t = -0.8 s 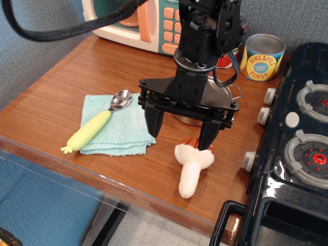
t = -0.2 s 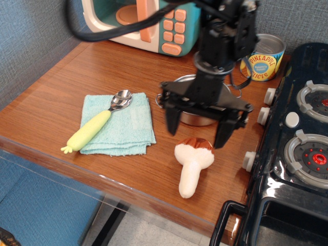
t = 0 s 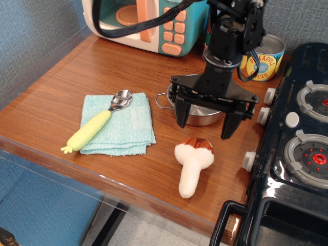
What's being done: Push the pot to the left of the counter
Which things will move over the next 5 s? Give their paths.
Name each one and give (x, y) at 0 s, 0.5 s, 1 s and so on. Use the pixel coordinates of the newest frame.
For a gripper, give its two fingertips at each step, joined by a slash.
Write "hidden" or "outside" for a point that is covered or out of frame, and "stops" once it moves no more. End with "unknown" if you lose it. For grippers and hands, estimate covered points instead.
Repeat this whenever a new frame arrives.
small steel pot: (199, 100) (199, 100) (199, 100) (186, 106) (158, 80) (115, 66) (83, 67) (76, 70) (69, 73) stops
black robot gripper: (181, 128)/(224, 138) (193, 116)/(232, 128) (203, 114)/(231, 122) (208, 116)/(219, 122) (182, 81)/(189, 85) (137, 61)/(144, 65) (100, 61)/(109, 64) (90, 65)/(101, 67) (79, 68)/(93, 69) (80, 61)/(102, 64) (81, 54)/(111, 59)

